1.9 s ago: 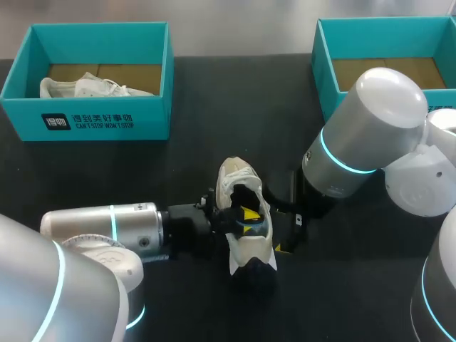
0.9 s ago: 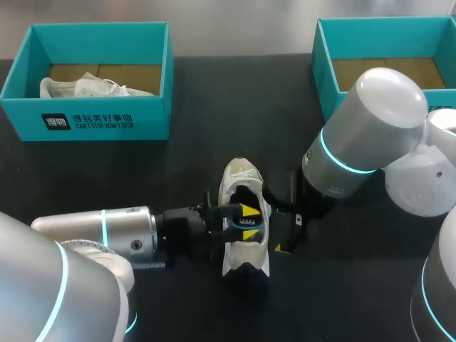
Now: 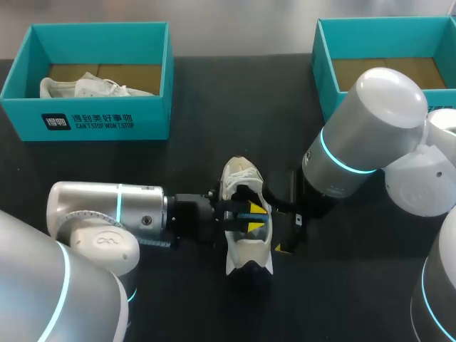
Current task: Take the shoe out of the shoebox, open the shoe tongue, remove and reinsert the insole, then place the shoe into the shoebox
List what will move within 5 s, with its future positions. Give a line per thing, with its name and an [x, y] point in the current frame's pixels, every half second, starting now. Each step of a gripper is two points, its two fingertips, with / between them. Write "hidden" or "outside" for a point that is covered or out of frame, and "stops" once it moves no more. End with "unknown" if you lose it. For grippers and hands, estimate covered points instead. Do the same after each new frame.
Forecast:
robot's left gripper: [264, 210]/[263, 216] [259, 200]/[257, 221] [252, 202]/[245, 228] [250, 201]/[239, 227] [228, 197]/[216, 215] [211, 193]/[195, 208] [184, 192]/[180, 194] [180, 192]/[179, 192] [198, 191]/[197, 191] [203, 195]/[203, 195] [225, 199]/[224, 199]
robot's right gripper: [278, 245]/[280, 210] [278, 245]/[280, 210] [278, 245]/[280, 210] [282, 242]/[285, 208] [313, 231]/[316, 198] [342, 230]/[339, 196] [344, 231]/[341, 196] [344, 231]/[341, 196] [372, 228]/[368, 195] [393, 230]/[387, 195] [393, 231]/[387, 196]

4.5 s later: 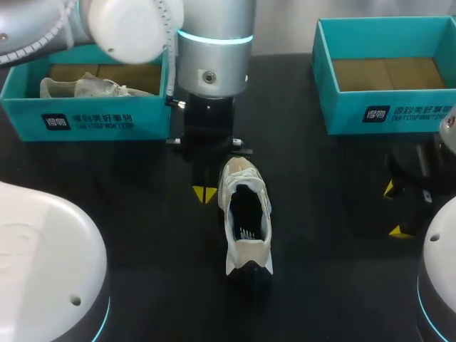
robot's left gripper: [203, 195]/[203, 195] [225, 199]/[224, 199] [237, 219]/[236, 219] [237, 222]/[237, 222] [237, 228]/[236, 227] [234, 221]/[234, 221] [235, 231]/[235, 231] [241, 226]/[240, 226] [250, 244]/[250, 244] [253, 240]/[252, 240] [262, 244]/[261, 244]

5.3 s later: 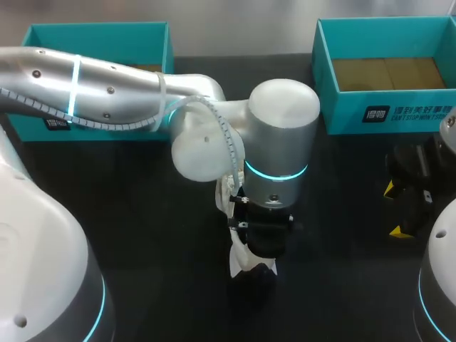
robot's left gripper: [259, 251]/[258, 251] [254, 239]/[253, 239] [252, 219]/[251, 219] [243, 217]/[243, 217] [257, 214]/[229, 215] [265, 213]/[225, 215] [263, 201]/[222, 204] [263, 195]/[223, 200] [260, 169]/[221, 176] [250, 138]/[215, 143] [238, 140]/[232, 141]

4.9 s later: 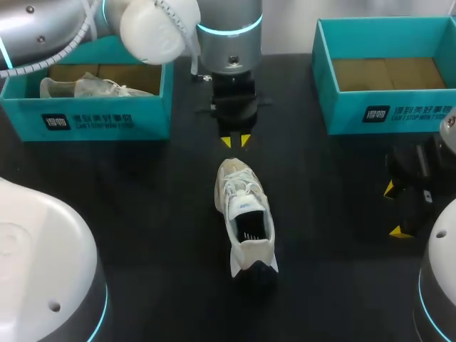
robot's left gripper: [239, 138]/[230, 139] [244, 162]/[236, 163] [251, 183]/[241, 183] [255, 203]/[241, 204] [248, 211]/[233, 214] [254, 202]/[236, 207] [259, 187]/[224, 205] [255, 179]/[217, 202] [238, 198]/[210, 229] [234, 204]/[221, 241] [238, 220]/[235, 261]

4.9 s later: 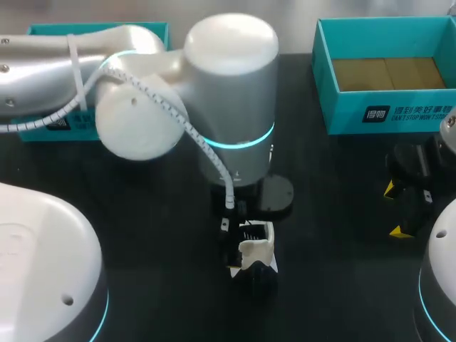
white sneaker: [246, 219] [246, 219] [246, 219] [246, 219] [246, 219] [247, 214] [249, 209] [247, 197] [227, 158] [207, 117] [189, 72]
robot's left gripper: [238, 221]/[233, 262] [242, 224]/[240, 264] [254, 231]/[254, 271] [259, 242]/[263, 280] [254, 247]/[259, 285] [252, 255]/[255, 277] [254, 261]/[255, 268] [251, 249]/[252, 256] [228, 203]/[228, 209] [203, 156]/[203, 162] [182, 101]/[181, 105]

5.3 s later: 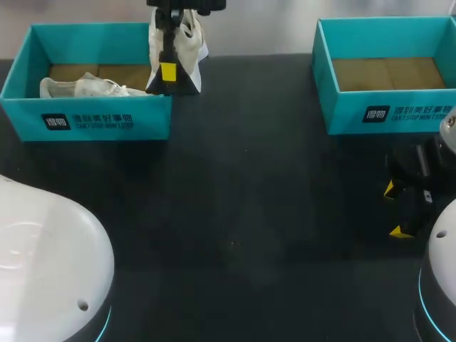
white sneaker: [177, 45] [179, 42] [164, 27] [135, 8] [119, 0] [101, 0] [77, 0] [70, 0] stops
robot's left gripper: [169, 70]/[168, 74] [170, 67]/[169, 70] [163, 57]/[162, 61] [120, 21]/[119, 25] [109, 5]/[107, 8] outside outside outside outside outside outside

